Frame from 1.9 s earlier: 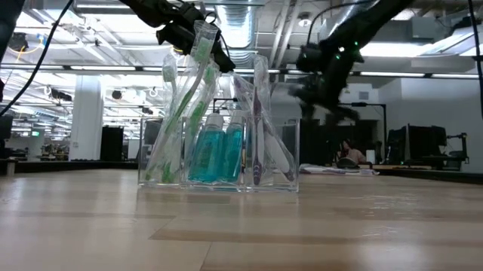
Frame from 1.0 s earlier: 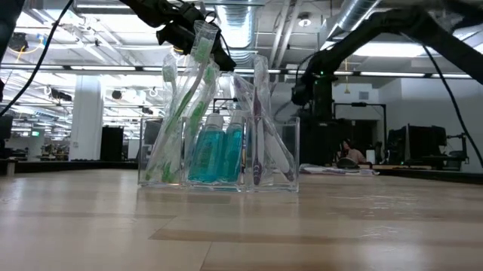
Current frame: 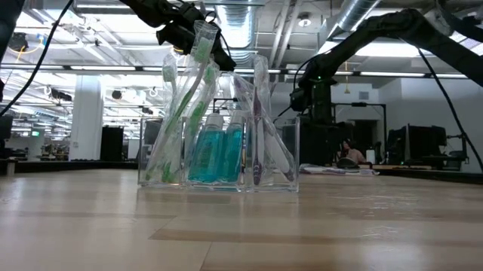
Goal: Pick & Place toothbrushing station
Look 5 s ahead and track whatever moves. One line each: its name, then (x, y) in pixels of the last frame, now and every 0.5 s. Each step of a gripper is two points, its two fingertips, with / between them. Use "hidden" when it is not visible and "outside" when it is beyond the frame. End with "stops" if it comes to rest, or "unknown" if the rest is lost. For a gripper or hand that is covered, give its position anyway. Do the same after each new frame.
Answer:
robot's left gripper: (234, 69)/(235, 65) (233, 70)/(234, 66) (231, 70)/(232, 67) (234, 68)/(236, 64) (236, 67)/(237, 64) (236, 68)/(237, 65) (237, 68)/(238, 64) (245, 79)/(246, 75) (244, 80)/(246, 76) (242, 81)/(244, 78) (240, 82)/(242, 79)
robot's right gripper: (316, 152)/(331, 153) (315, 132)/(329, 134) (349, 136)/(363, 134) (367, 150)/(386, 146) (378, 177)/(393, 175) (364, 177)/(382, 176) (350, 143)/(364, 147) (344, 142)/(348, 143) (331, 153)/(331, 153) (317, 157)/(317, 157) (321, 161)/(321, 161)

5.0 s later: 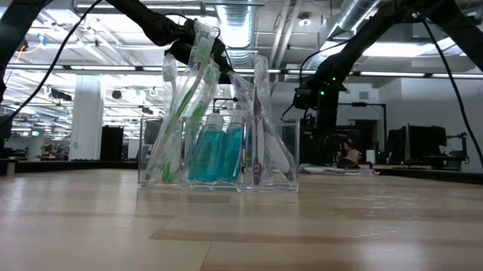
wrapped purple toothbrush: (340, 171) (338, 173) (330, 173) (330, 173) (330, 173) (330, 173) (332, 173) stops
robot's left gripper: (240, 82)/(242, 79) (240, 84)/(242, 81) (238, 97)/(239, 94) (239, 87)/(240, 83) (237, 63)/(238, 59) (236, 65)/(238, 61) (232, 84)/(233, 80) (232, 85)/(233, 81) (233, 82)/(235, 78) (235, 72)/(236, 68) (235, 72)/(236, 68)
robot's right gripper: (321, 161)/(321, 161) (322, 176)/(322, 176) (301, 163)/(301, 163) (273, 121)/(273, 121) (323, 112)/(331, 115) (348, 154)/(354, 156) (344, 156)/(349, 158) (365, 174)/(370, 176) (361, 171)/(361, 171) (345, 137)/(348, 141) (347, 170)/(353, 175)

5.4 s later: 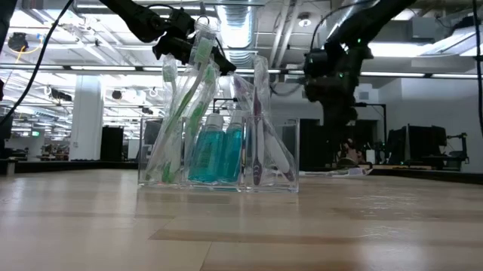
wrapped purple toothbrush: (334, 173) (334, 173) (334, 173) (336, 140) (319, 112) (287, 87) (268, 72) (257, 63) (245, 54) (239, 50) (272, 32)
robot's left gripper: (235, 72)/(236, 68) (235, 72)/(236, 68) (234, 75)/(235, 72) (240, 69)/(241, 64) (244, 56)/(245, 50) (244, 51)/(244, 44) (237, 53)/(237, 40) (238, 45)/(237, 31) (246, 47)/(245, 32) (247, 48)/(247, 47) (244, 53)/(244, 52)
robot's right gripper: (325, 133)/(330, 138) (343, 165)/(348, 169) (347, 170)/(349, 171) (361, 146)/(361, 146) (334, 77)/(334, 77) (304, 62)/(304, 62) (287, 57)/(287, 57) (269, 45)/(269, 45) (263, 41)/(263, 41) (263, 41)/(263, 41) (277, 38)/(277, 36)

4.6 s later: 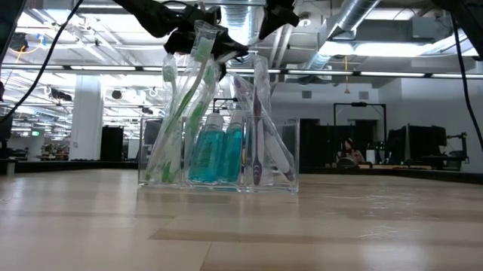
wrapped purple toothbrush: (239, 50) (280, 28) hidden hidden hidden hidden hidden hidden hidden hidden (300, 9)
robot's left gripper: (248, 50)/(248, 49) (241, 53)/(241, 52) outside outside outside outside outside outside (214, 4)/outside (210, 18)/(209, 14) (216, 12)/(214, 7)
robot's right gripper: (263, 40)/(263, 40) (287, 39)/(287, 36) outside outside outside outside outside outside outside outside outside

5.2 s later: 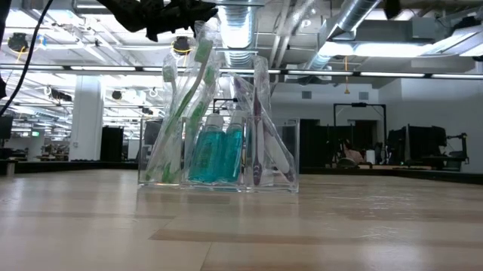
wrapped purple toothbrush: (300, 9) (296, 45) (292, 82) (284, 117) (280, 127) (280, 124) stops
robot's left gripper: (218, 9)/(216, 5) (224, 3)/outside (225, 3)/outside (226, 2)/outside (225, 2)/outside (226, 1)/outside (226, 1)/outside outside (233, 67)/(235, 61) (238, 106)/(243, 101) (245, 151)/(251, 146)
robot's right gripper: outside (329, 30)/(329, 30) (306, 55)/(306, 55) (299, 97)/(299, 97) (286, 84)/(290, 88) (270, 71)/(283, 90) (289, 64)/(306, 99) outside/(278, 13) outside outside outside

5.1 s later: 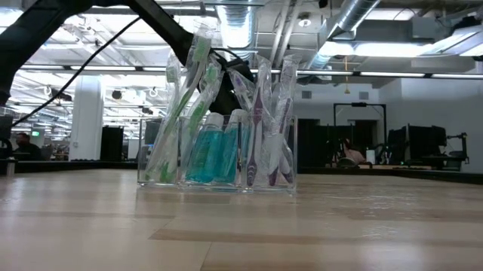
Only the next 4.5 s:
robot's left gripper: (246, 155)/(252, 151) (251, 160)/(257, 155) (251, 164)/(257, 160) (254, 165)/(261, 160) (253, 163)/(261, 157) (250, 166)/(257, 162) (254, 164)/(254, 164) (262, 122)/(262, 122) (256, 134)/(257, 133) (255, 163)/(268, 154)

